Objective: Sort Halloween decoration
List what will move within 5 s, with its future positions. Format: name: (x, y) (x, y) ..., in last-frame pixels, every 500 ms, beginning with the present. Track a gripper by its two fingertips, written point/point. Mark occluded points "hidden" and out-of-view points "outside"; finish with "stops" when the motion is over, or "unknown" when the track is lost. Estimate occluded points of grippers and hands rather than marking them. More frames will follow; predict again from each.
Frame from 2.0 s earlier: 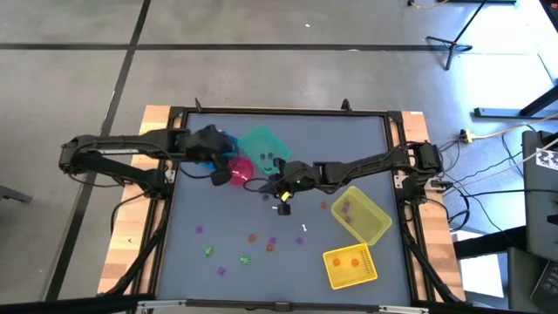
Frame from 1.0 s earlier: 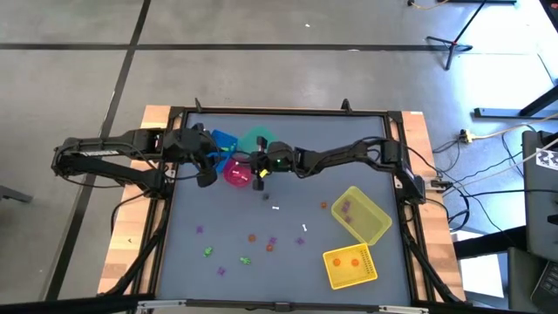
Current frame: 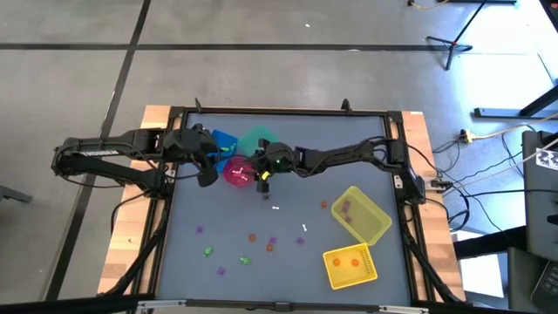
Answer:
robot's left gripper: (226, 152)/(227, 158) (220, 157)/(224, 165) (200, 182)/(206, 189) (201, 199)/(205, 209) (201, 216)/(204, 226) (197, 226)/(199, 236) (196, 226)/(198, 236) (197, 226)/(198, 236) (198, 229)/(199, 235) (198, 230)/(199, 235) (205, 234)/(206, 239)
robot's right gripper: (242, 173)/(243, 163) (265, 172)/(265, 162) (301, 173)/(301, 163) (321, 176)/(321, 166) (327, 183)/(327, 174) (323, 183)/(323, 174) stops

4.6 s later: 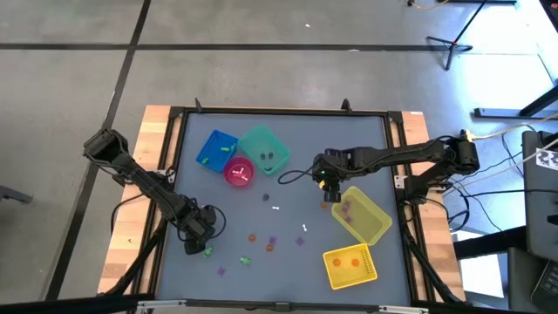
robot's left gripper: (198, 230)/(199, 235) (209, 236)/(210, 240) (217, 239)/(218, 244) (216, 240)/(219, 243) (217, 237)/(222, 243) (217, 237)/(222, 242) (214, 237)/(220, 243) (214, 236)/(218, 240) (215, 238)/(217, 240) (217, 239)/(217, 240) (219, 240)/(219, 240)

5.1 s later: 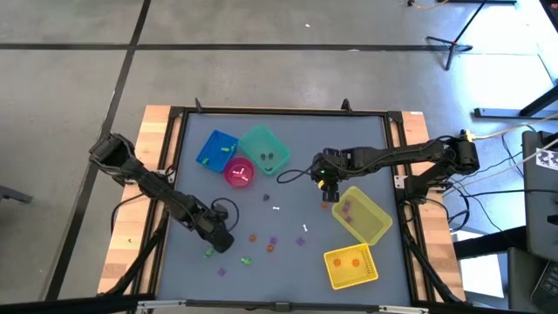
purple toy spider: hidden hidden hidden (297, 182) (339, 196) (356, 208) (353, 214) (350, 222) stops
robot's left gripper: (221, 241)/(221, 241) (244, 237)/(244, 237) (271, 204)/(271, 204) (298, 181)/(298, 181) (343, 197)/(343, 197) (358, 208)/(358, 208) (355, 210)/(355, 210) (355, 207)/(355, 213) (354, 206)/(354, 213) (333, 197)/(332, 205) (281, 183)/(281, 190)
robot's right gripper: (319, 184)/(320, 175) (320, 184)/(320, 174) (321, 178)/(322, 168) (324, 169)/(325, 158) stops

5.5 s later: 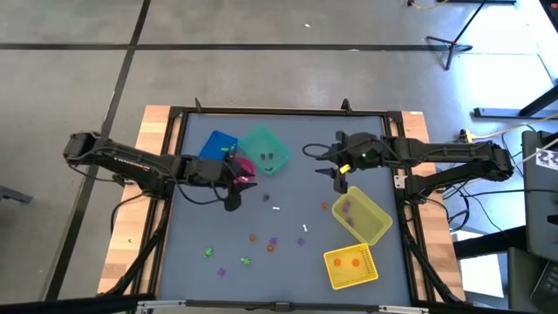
robot's right gripper: (316, 171)/(317, 160) (309, 187)/(308, 176) (306, 213)/(304, 202) (303, 214)/(301, 203) (306, 218)/(305, 208) (312, 211)/(312, 201) (322, 208)/(322, 199) stops

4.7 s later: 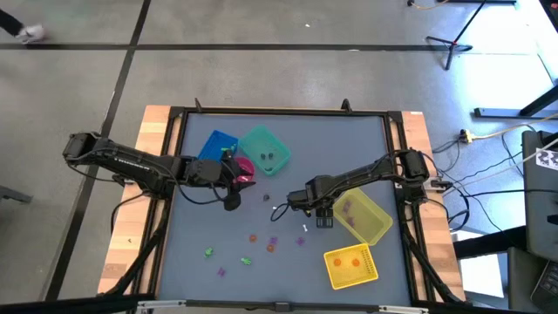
robot's left gripper: (255, 176)/(256, 183) (255, 176)/(256, 183) (255, 176)/(256, 183) (255, 176)/(256, 183) (255, 176)/(256, 183) (255, 176)/(256, 183) (255, 176)/(256, 183) (255, 176)/(256, 183) (255, 176)/(256, 183) (256, 187)/(255, 195) (260, 227)/(257, 234)
robot's right gripper: (325, 210)/(325, 200) (324, 207)/(324, 203) (325, 209)/(325, 204) (315, 209)/(315, 204) (306, 213)/(305, 208) (325, 239)/(323, 233) (347, 262)/(345, 256) (347, 264)/(345, 258) (348, 268)/(344, 254) (345, 252)/(340, 239) (325, 238)/(320, 225)

